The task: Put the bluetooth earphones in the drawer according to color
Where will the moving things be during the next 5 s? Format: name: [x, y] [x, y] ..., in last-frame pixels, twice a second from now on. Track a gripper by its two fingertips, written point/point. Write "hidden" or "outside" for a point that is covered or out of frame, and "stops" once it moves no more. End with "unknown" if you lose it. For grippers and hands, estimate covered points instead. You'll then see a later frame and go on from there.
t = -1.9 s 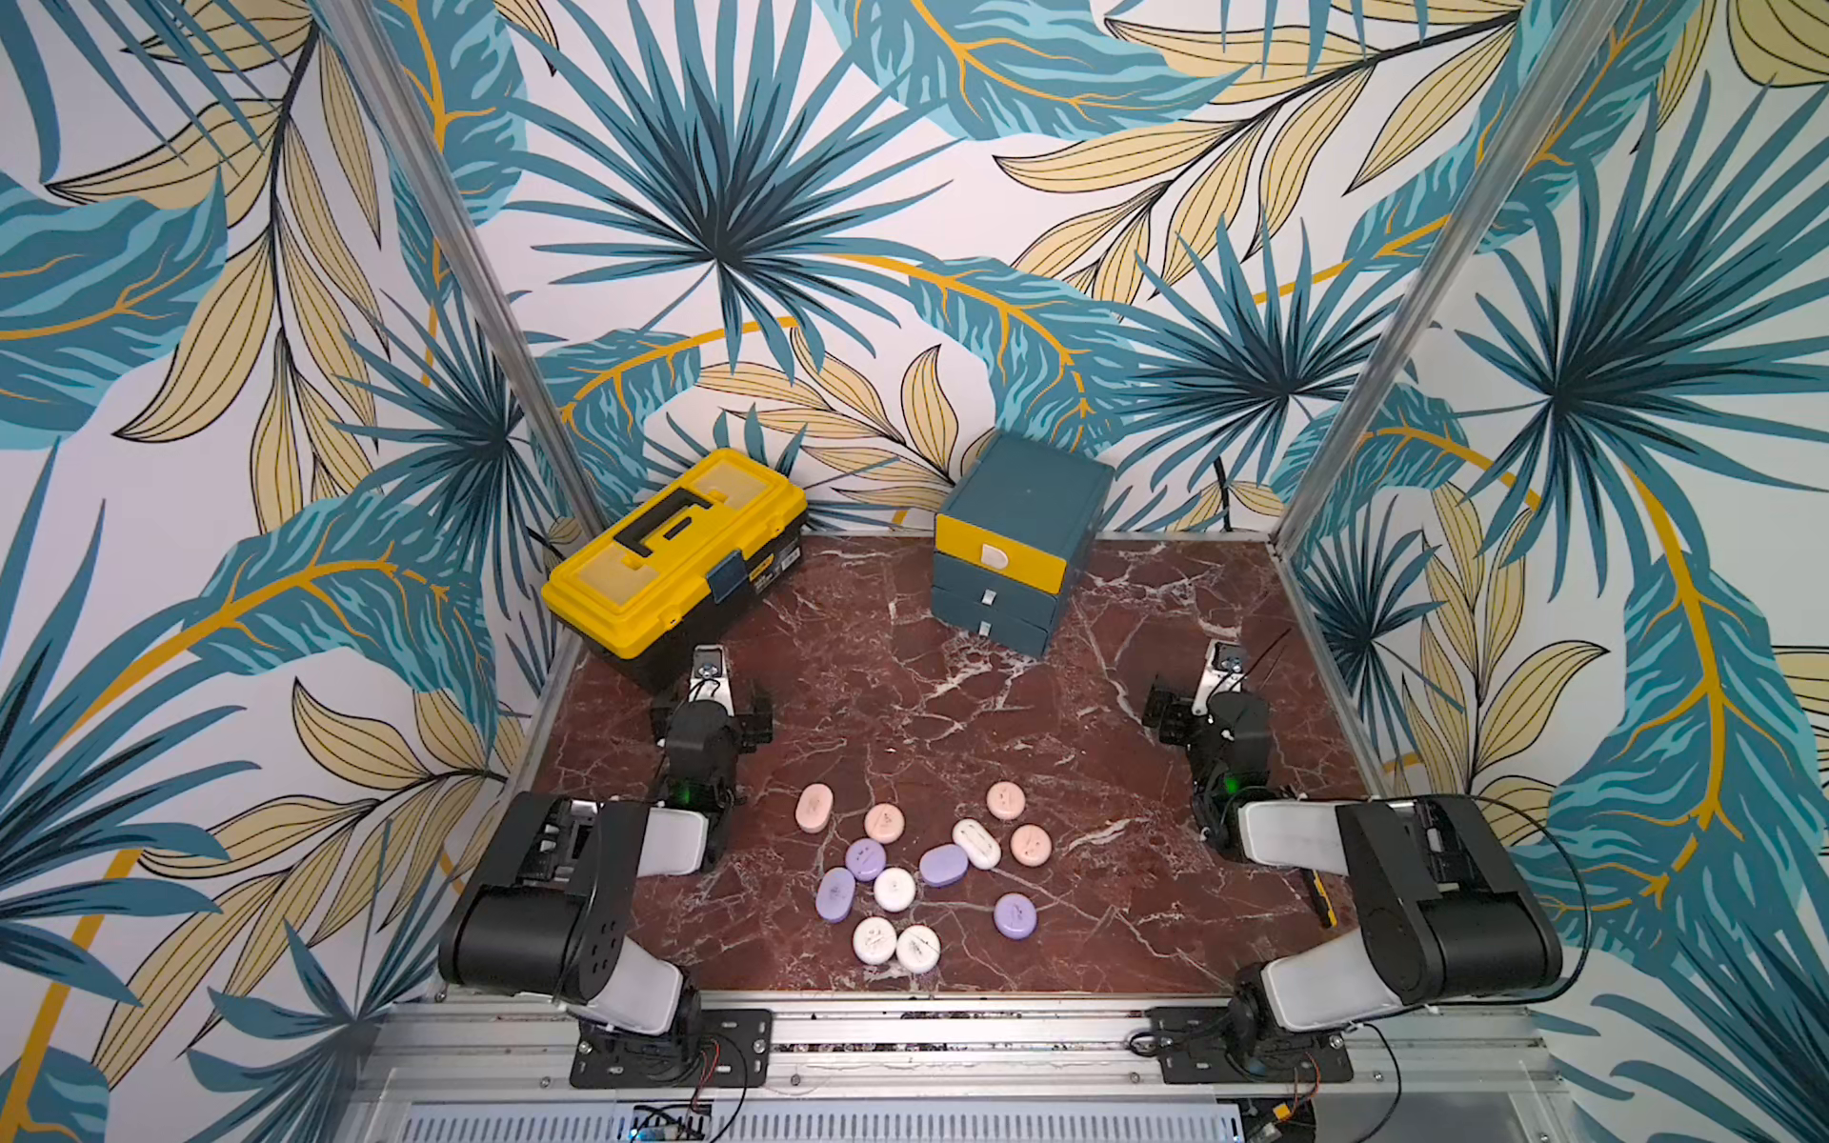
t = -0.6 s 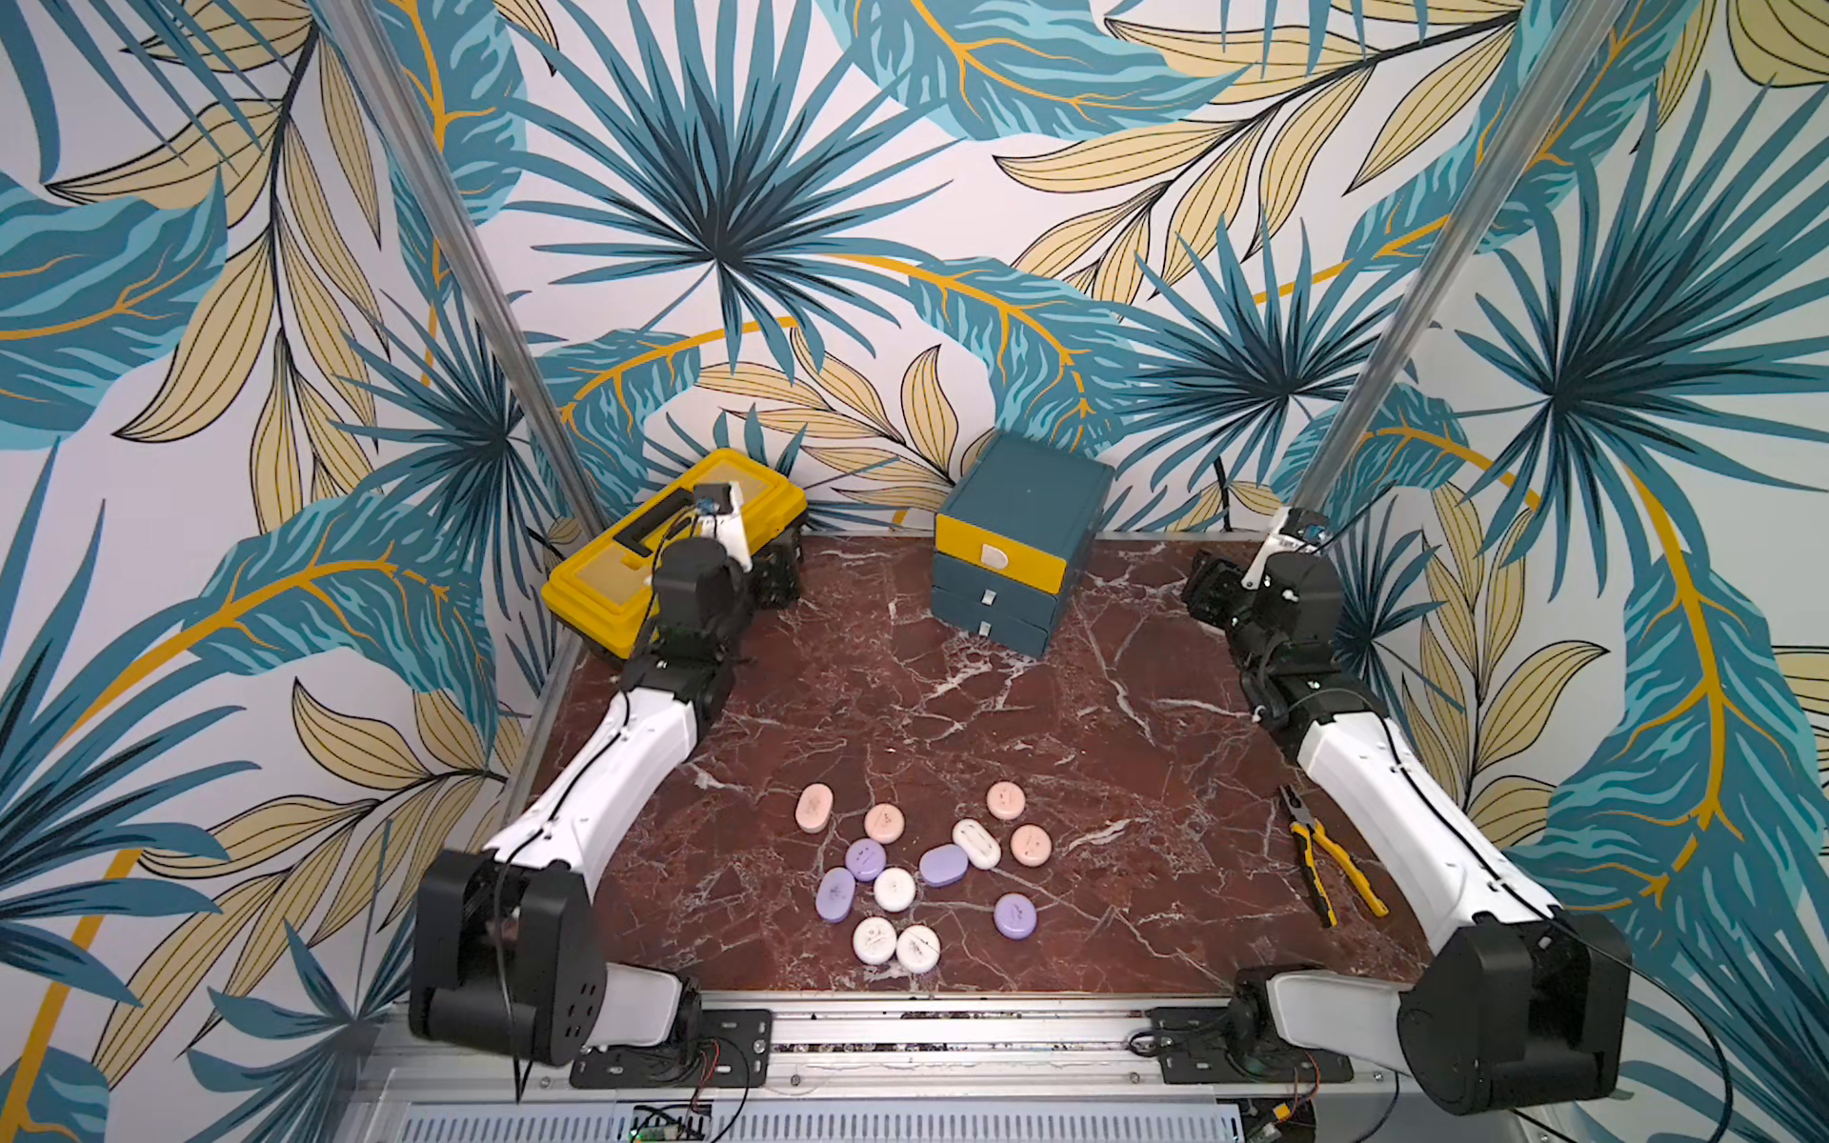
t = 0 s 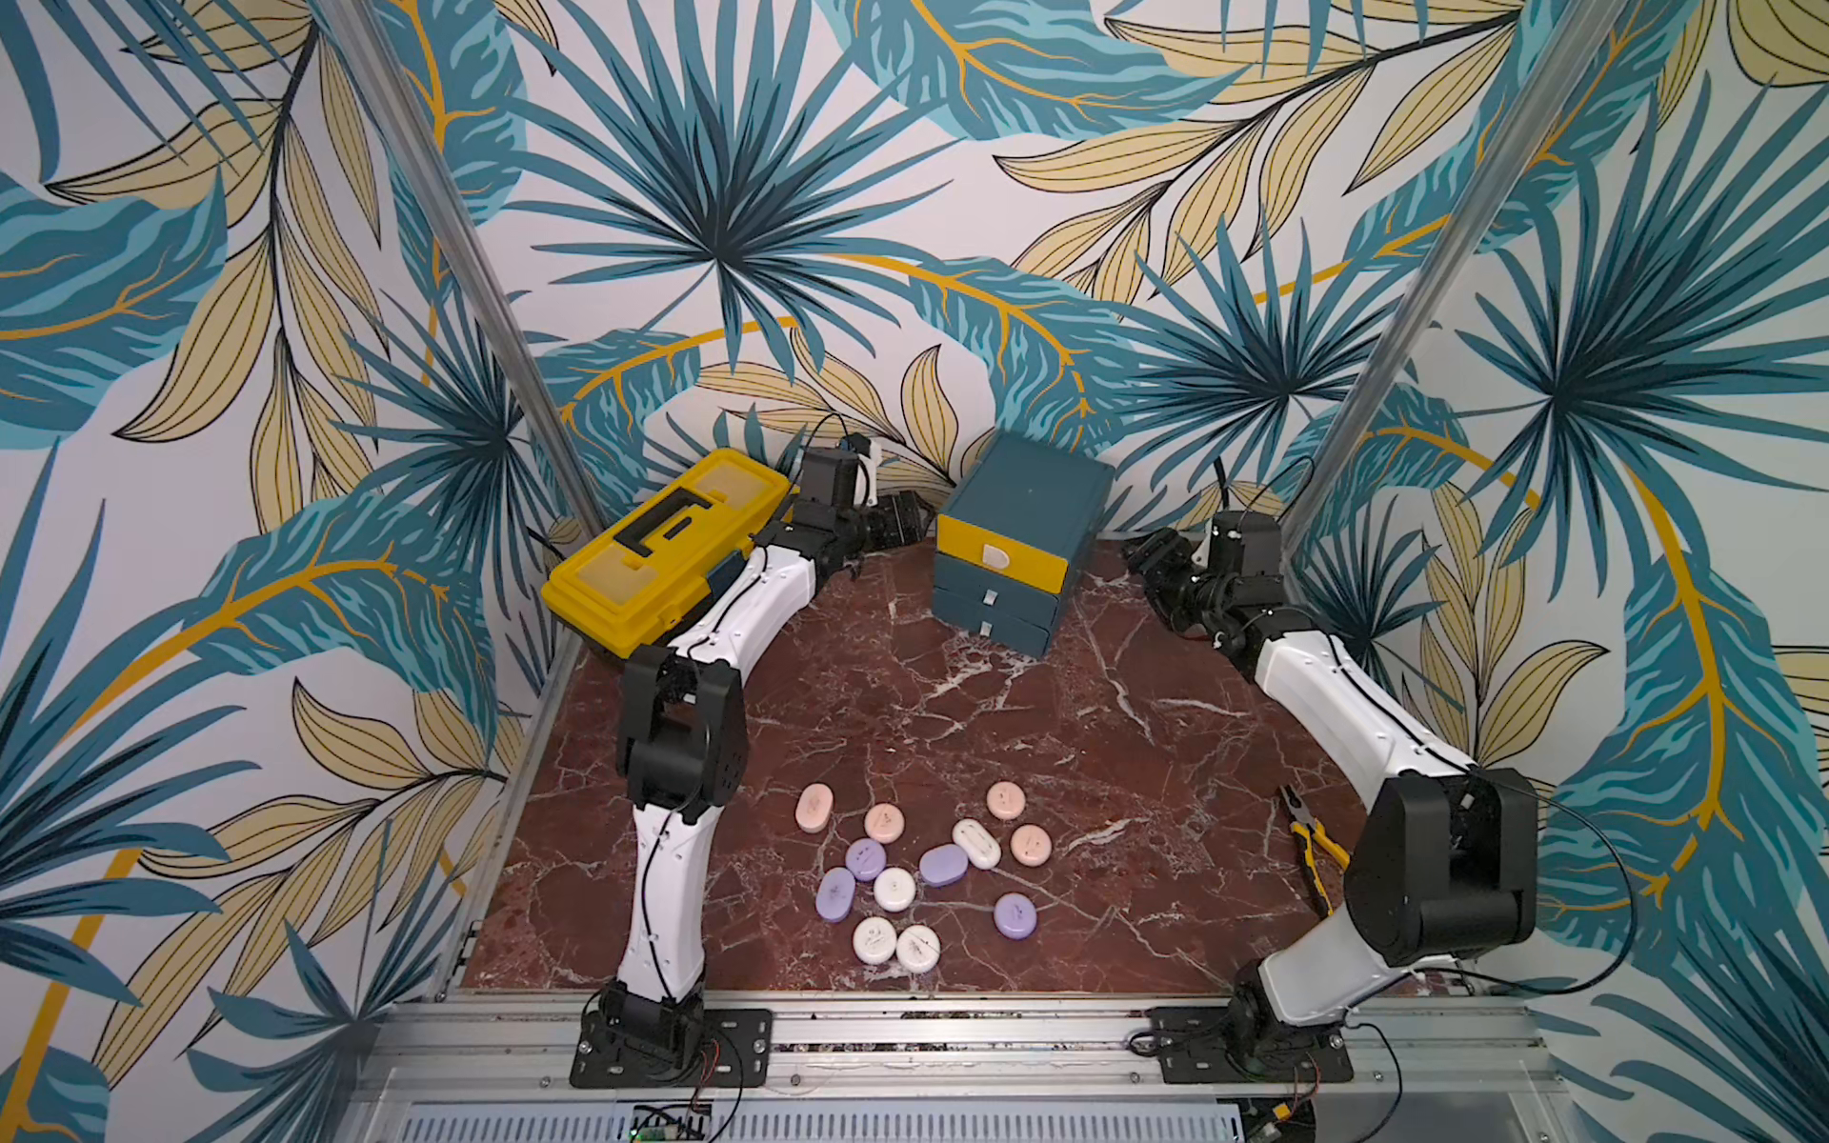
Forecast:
teal drawer cabinet: [1020, 543] [1020, 543] [1020, 543] [1019, 545] [1010, 552] [995, 562] [960, 576] [939, 586] [927, 591] [947, 600] [954, 601]
yellow drawer: [1012, 534] [1012, 534] [1012, 534] [1012, 536] [1007, 545] [996, 559] [965, 571] [944, 581] [932, 588] [954, 598] [964, 600]
robot's left gripper: [889, 518]/[933, 508] [924, 475]/[957, 456] [955, 491]/[988, 472] [958, 506]/[989, 491] [948, 528]/[984, 515] [933, 548]/[972, 536] [897, 576]/[940, 565] [857, 586]/[900, 572] [859, 592]/[907, 577] [879, 600]/[923, 589] [889, 611]/[931, 601]
robot's right gripper: [1122, 544]/[1145, 582] [1095, 496]/[1111, 542] [1068, 491]/[1094, 537] [1061, 506]/[1089, 544] [1053, 513]/[1082, 547] [1031, 523]/[1065, 553] [987, 524]/[1024, 550] [944, 522]/[980, 547] [941, 535]/[994, 563] [996, 561]/[1059, 594] [991, 647]/[1029, 692]

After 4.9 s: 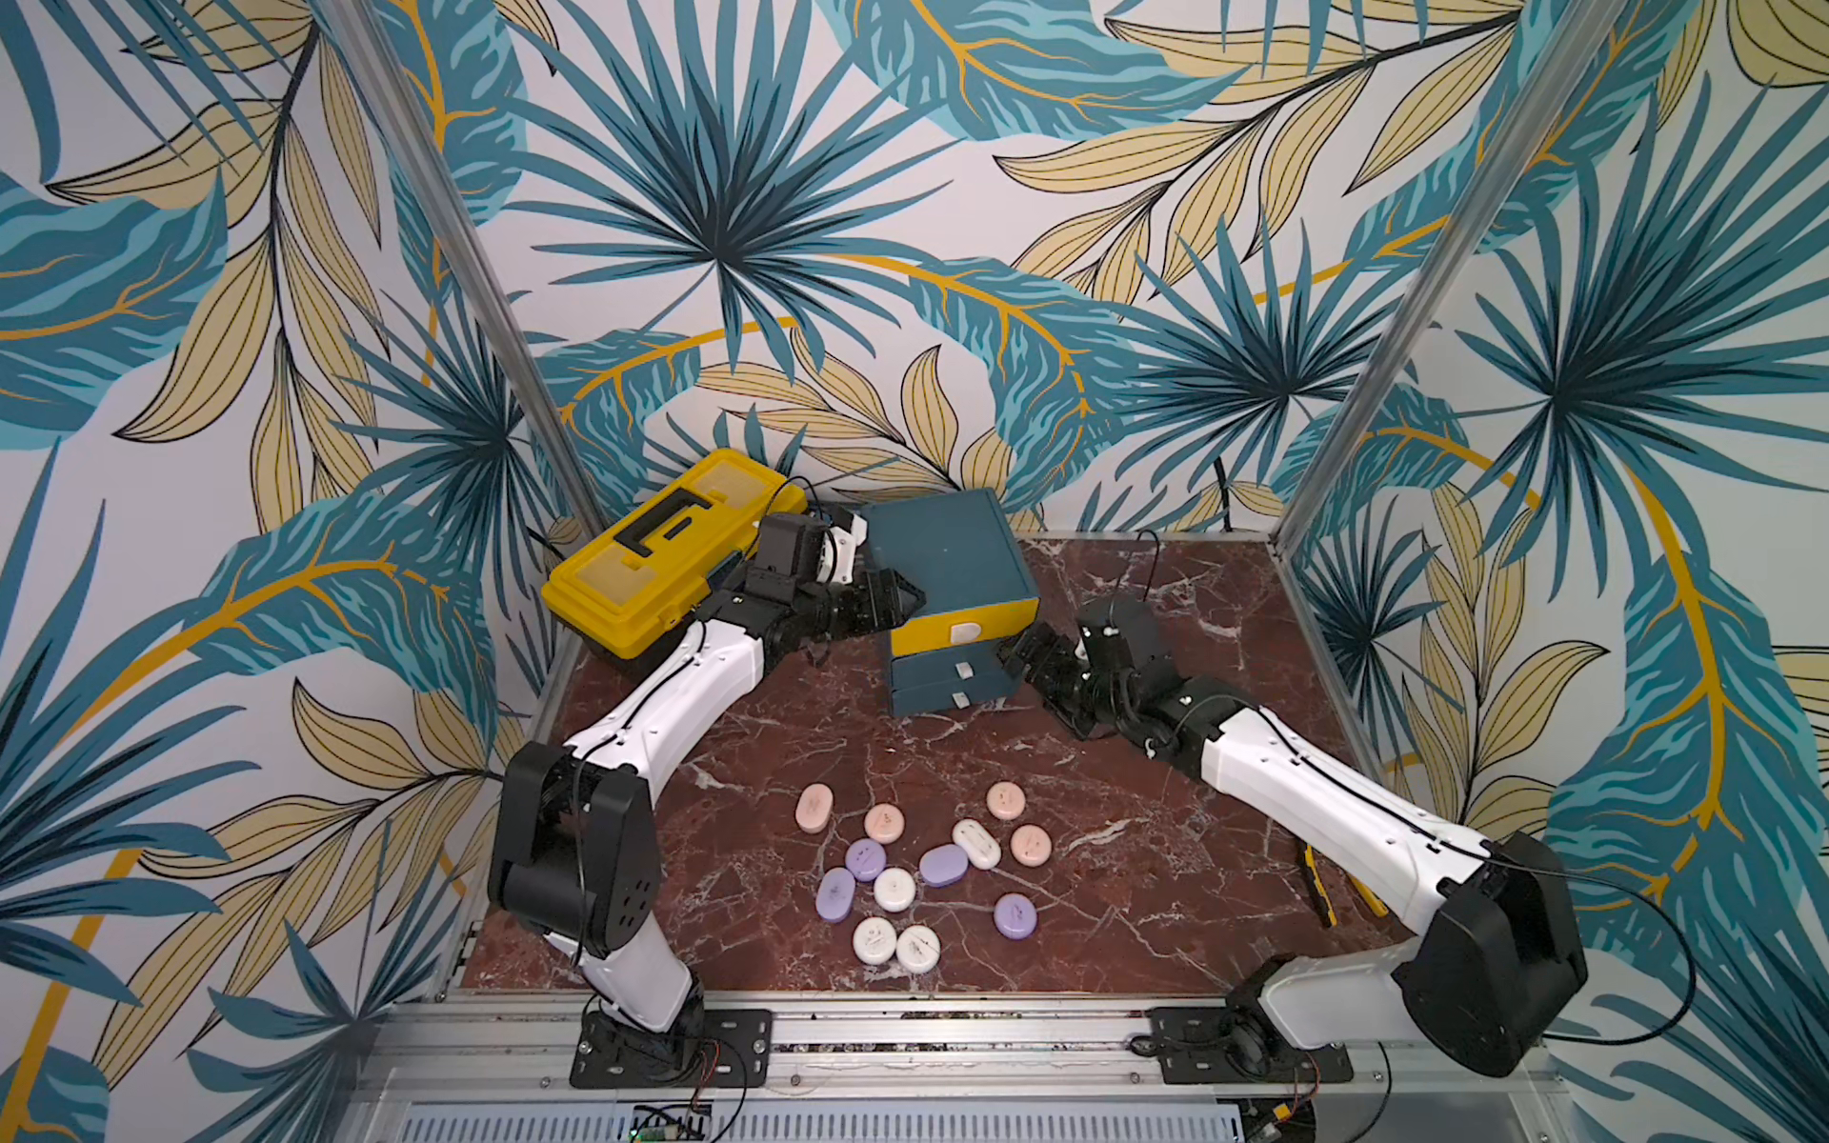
yellow drawer: [957, 600] [979, 600] [983, 600] [984, 600] [986, 600] [986, 600] [986, 600] [991, 608] [1008, 635] [1024, 656] [1026, 658]
robot's right gripper: [996, 648]/[1039, 692] [984, 620]/[1001, 663] [984, 613]/[993, 651] [989, 612]/[995, 647] [995, 623]/[1000, 656] [992, 620]/[996, 647] [993, 618]/[995, 639] [996, 622]/[998, 640] [1021, 662]/[1023, 681] [1040, 691]/[1043, 710] [1043, 700]/[1047, 719]

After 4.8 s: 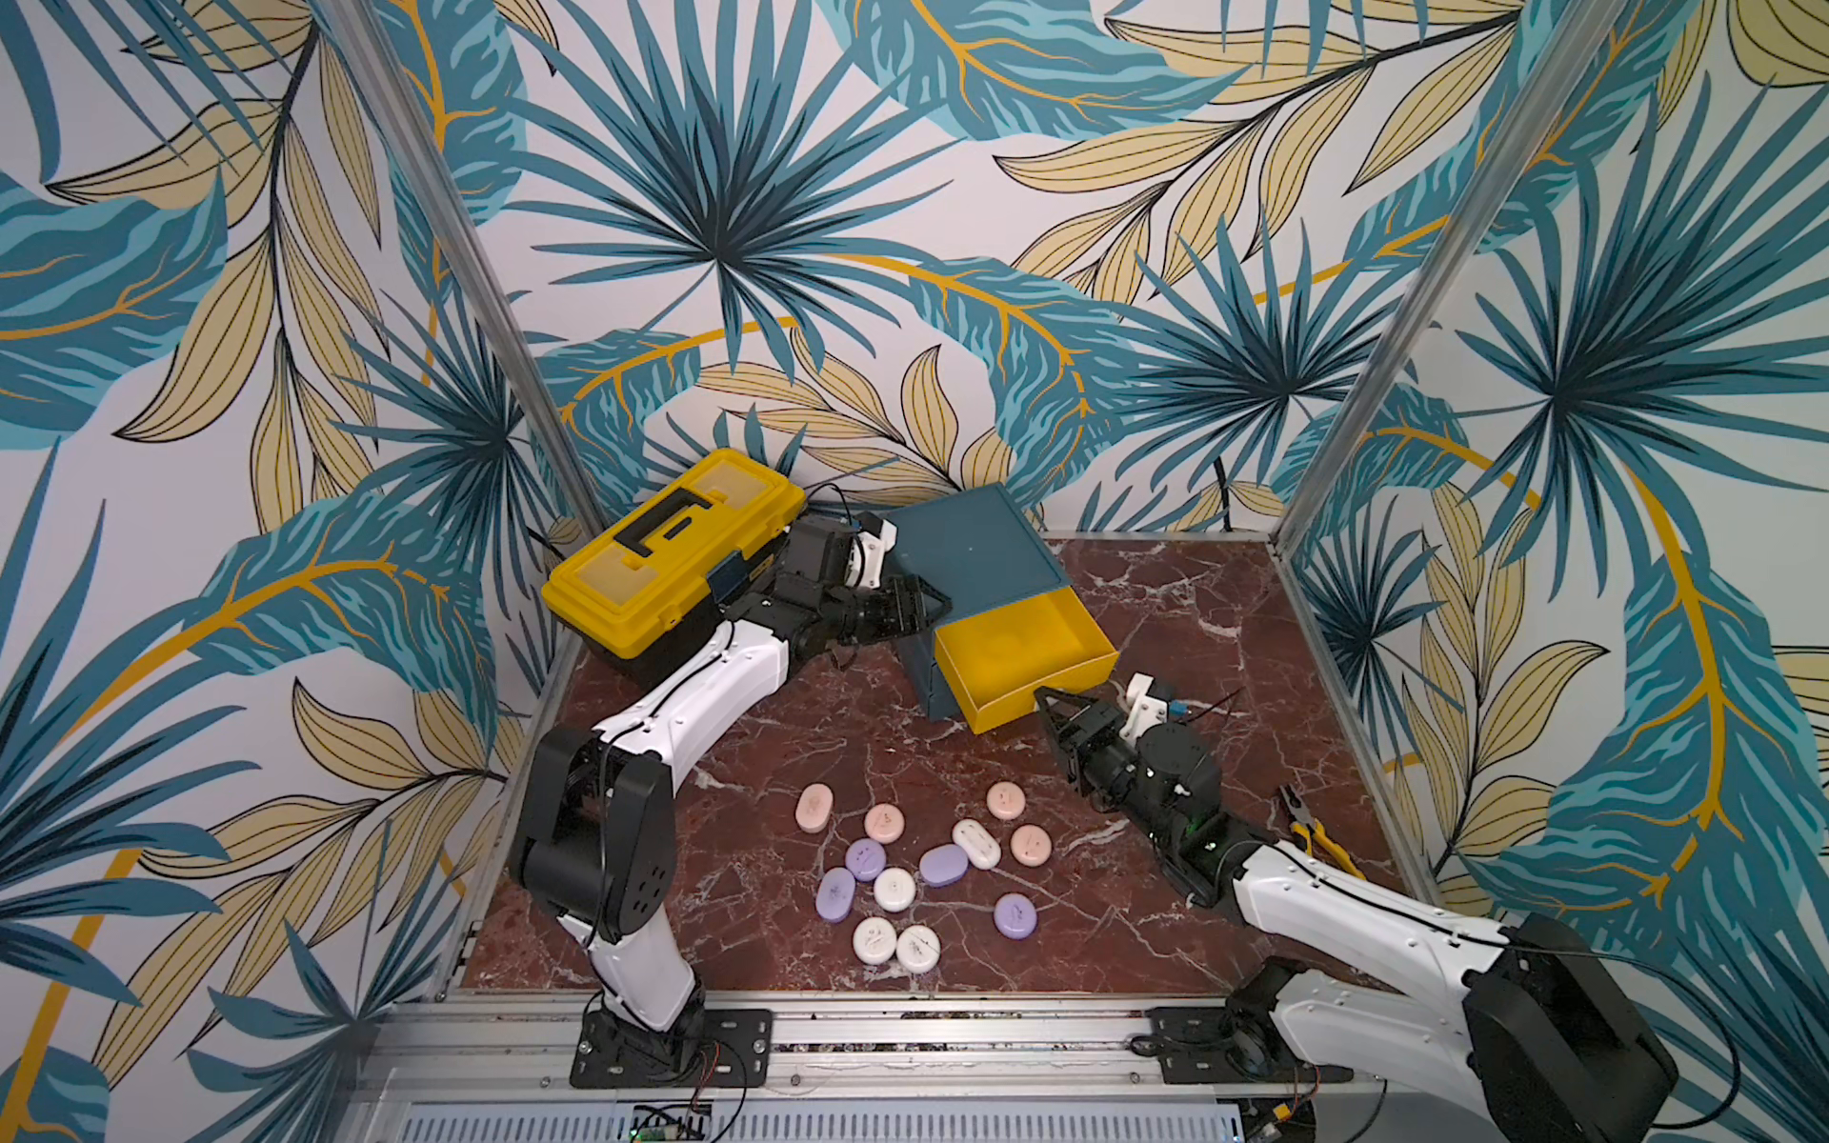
robot's left gripper: [914, 614]/[950, 605] [916, 614]/[952, 605] [915, 613]/[951, 604] [912, 612]/[951, 602] [866, 602]/[922, 596] [769, 736]/[836, 742] [781, 815]/[843, 825] [784, 875]/[845, 883] [799, 886]/[855, 892] [807, 893]/[852, 897] [813, 897]/[846, 900]
robot's right gripper: [1039, 692]/[1042, 713] [1047, 706]/[1052, 725] [1053, 708]/[1058, 726] [1060, 713]/[1073, 744] [1092, 713]/[1115, 744] [1115, 716]/[1150, 744] [1117, 728]/[1153, 755] stops

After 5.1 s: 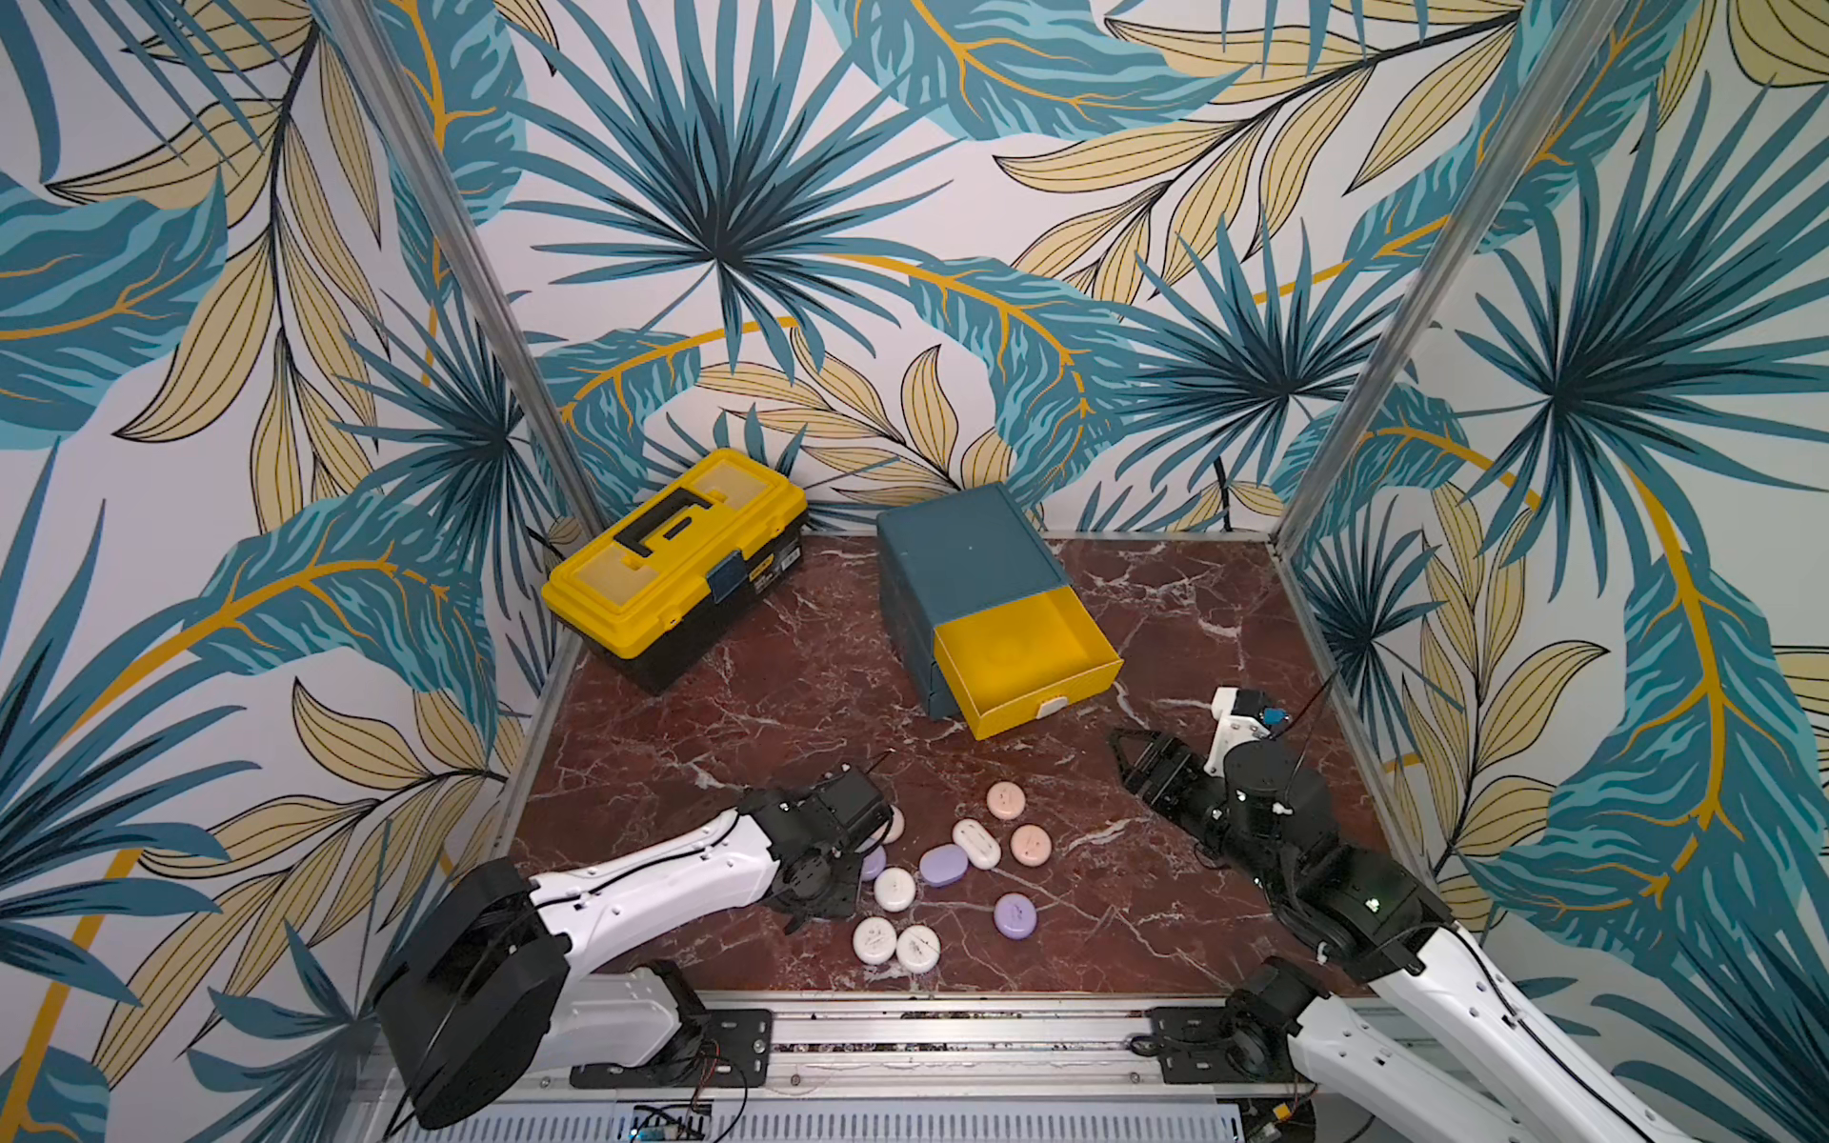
robot's left gripper: [809, 895]/[842, 899] [868, 723]/[905, 732] [991, 655]/[1024, 667] [1029, 633]/[1060, 646] [1031, 639]/[1061, 653] [1026, 624]/[1055, 637] [1022, 622]/[1059, 639] [1025, 591]/[1071, 614] [880, 630]/[939, 652] [820, 802]/[877, 816] [844, 838]/[897, 849]
robot's right gripper: [1112, 733]/[1150, 760] [1126, 733]/[1162, 759] [1145, 738]/[1181, 764] stops

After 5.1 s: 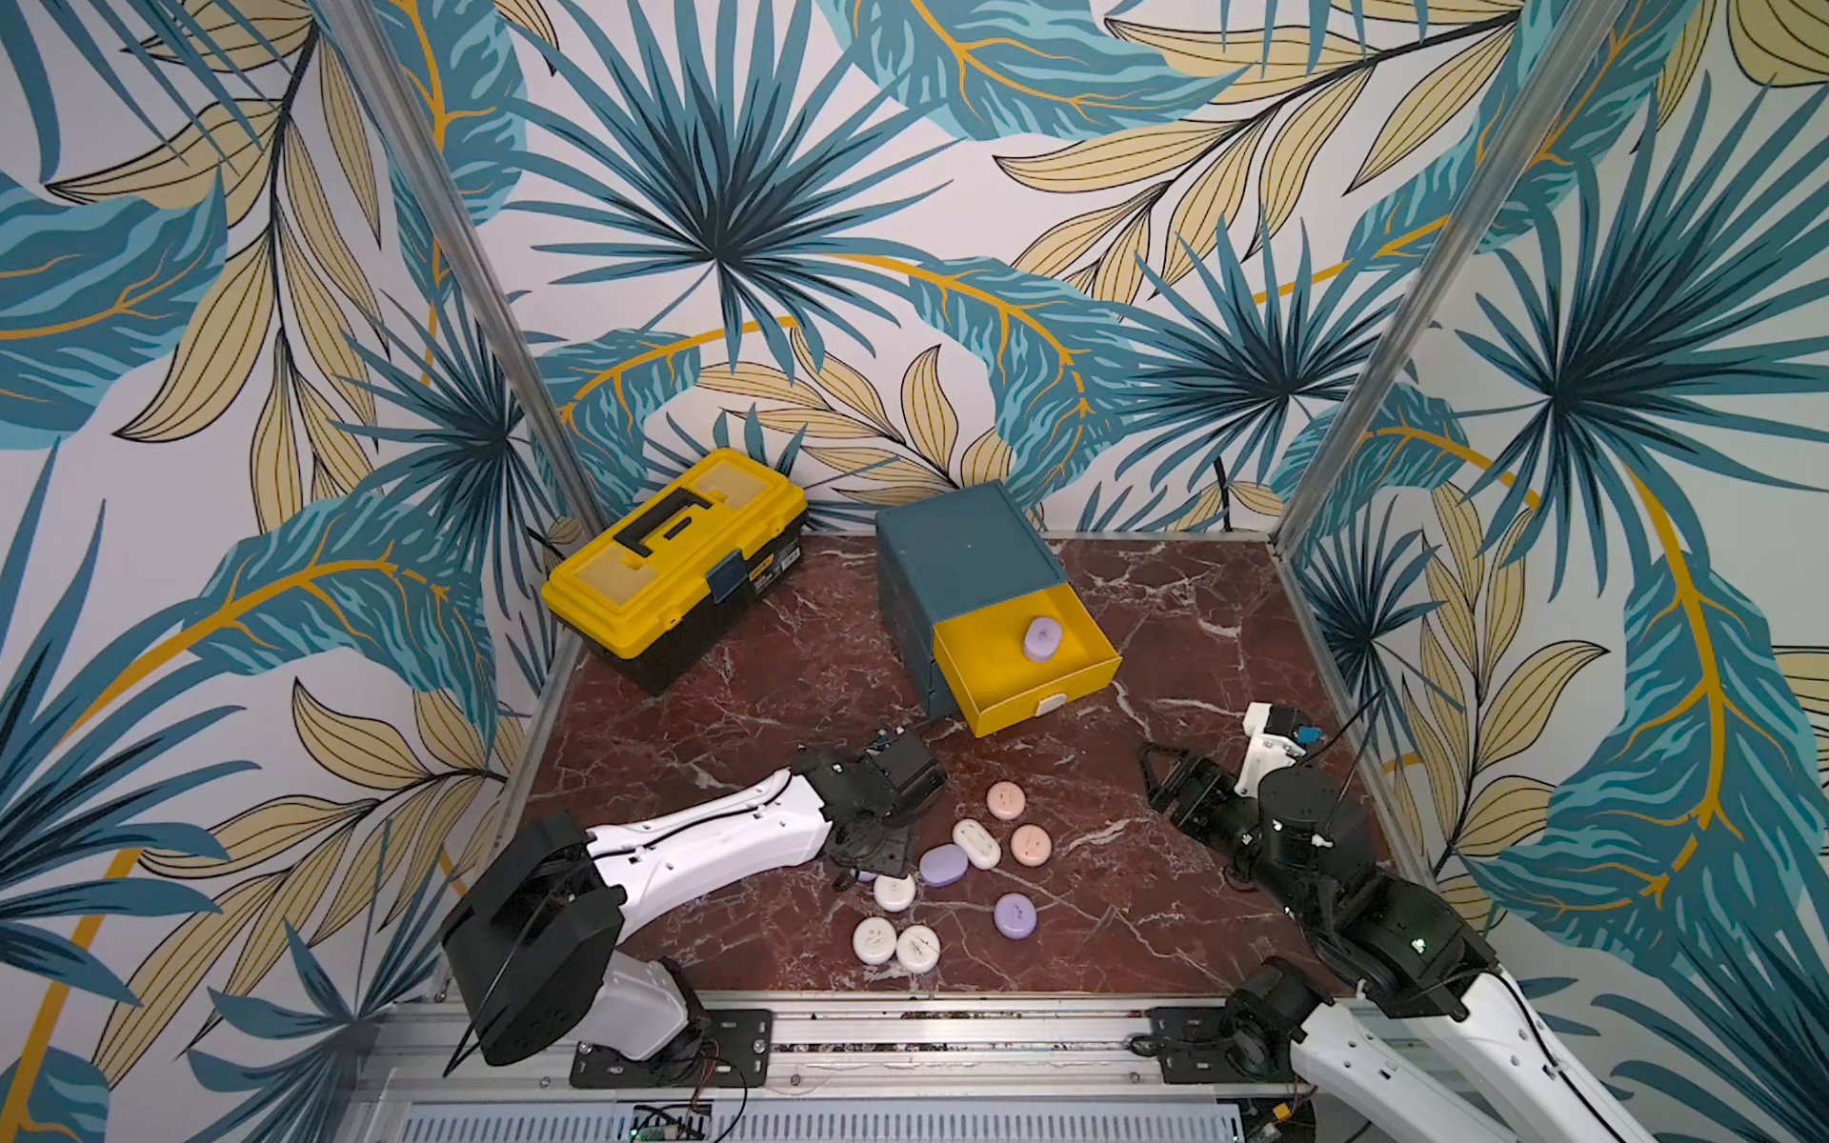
robot's left gripper: [843, 841]/[896, 852] [841, 847]/[893, 857] [841, 858]/[887, 867] [846, 858]/[885, 866] [848, 814]/[890, 824] [968, 636]/[1012, 651] [1010, 630]/[1048, 647] [988, 633]/[1026, 649] [989, 643]/[1025, 659] stops

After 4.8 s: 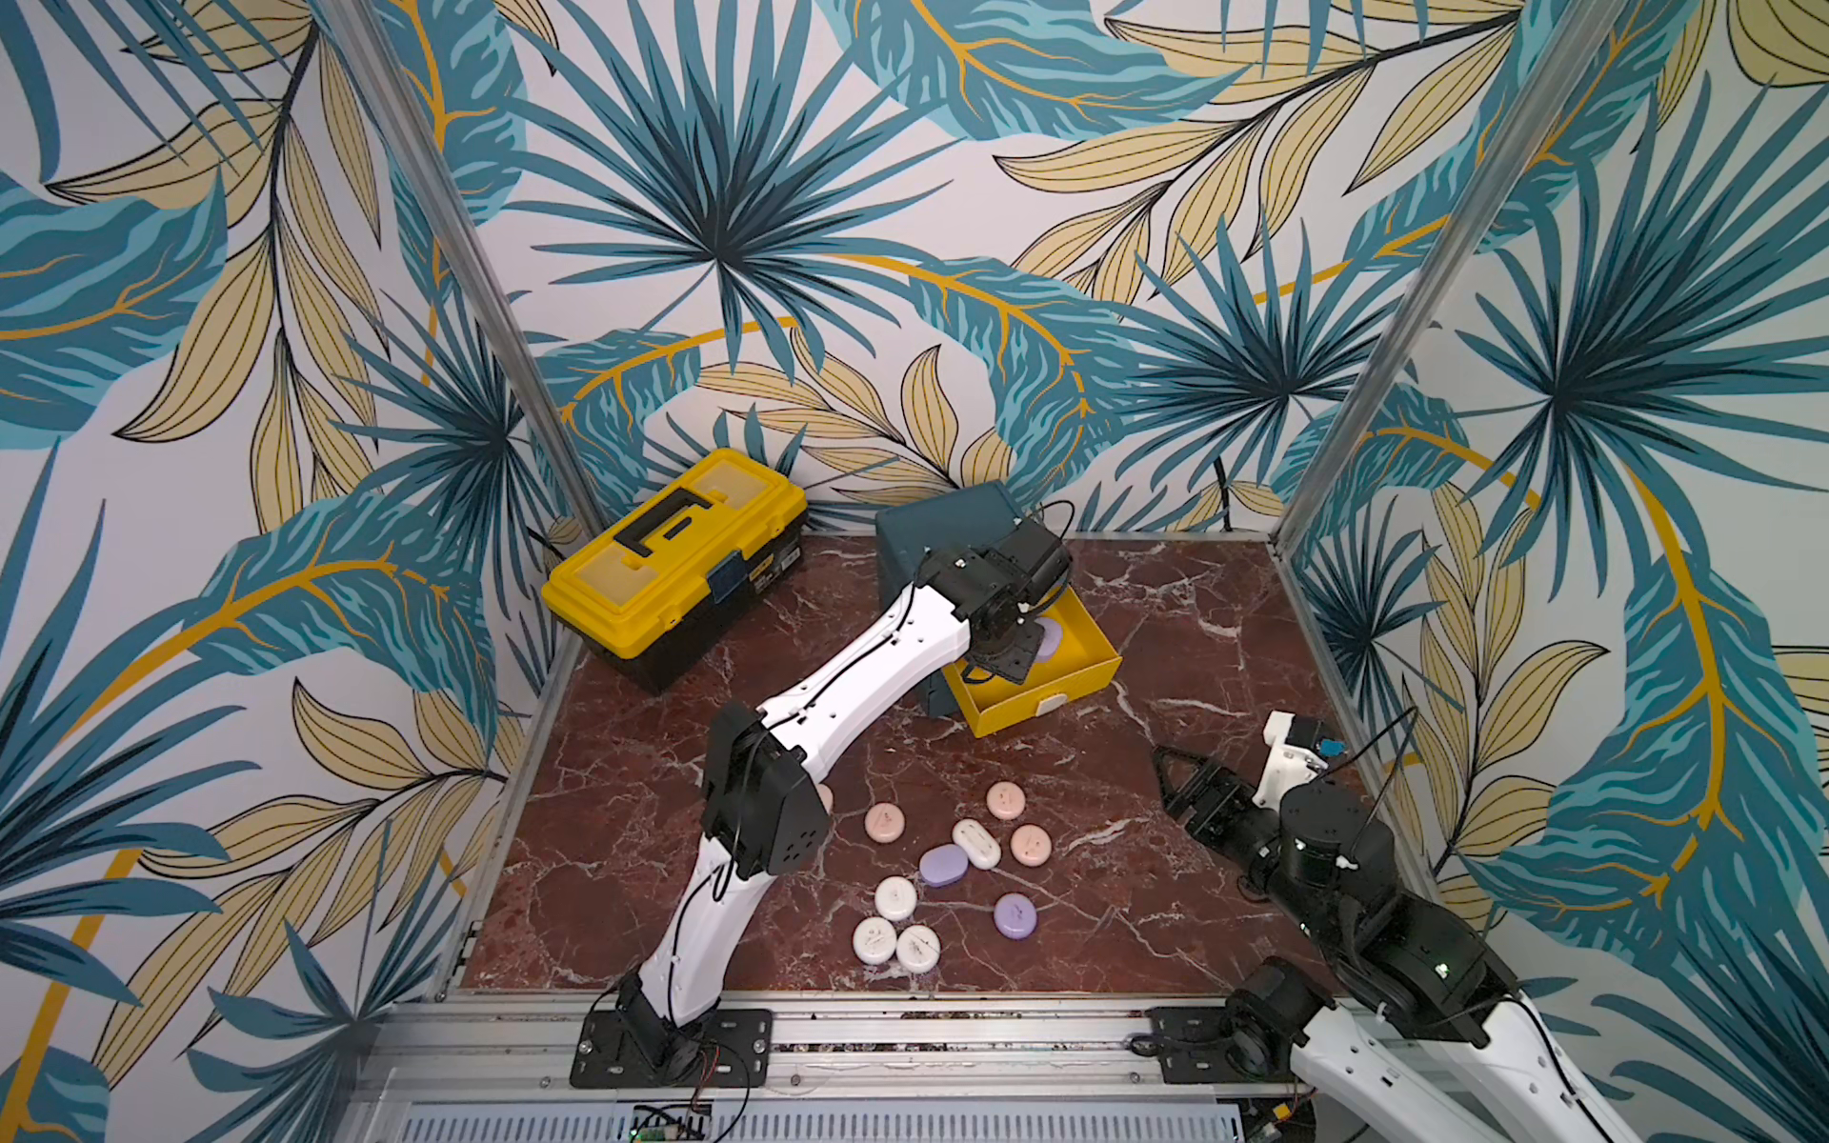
robot's left gripper: [977, 645]/[1018, 662] [973, 634]/[1022, 656] [861, 572]/[931, 590] [743, 723]/[811, 725] [717, 745]/[786, 740] [717, 754]/[785, 749] stops
robot's right gripper: [1155, 749]/[1195, 776] [1155, 750]/[1195, 776] [1107, 759]/[1150, 781] [1016, 865]/[1071, 871] [982, 897]/[1043, 897] [984, 905]/[1044, 905] [988, 910]/[1042, 910] [993, 916]/[1035, 914] [970, 898]/[1010, 893] [992, 711]/[1031, 706] [996, 645]/[1035, 643]

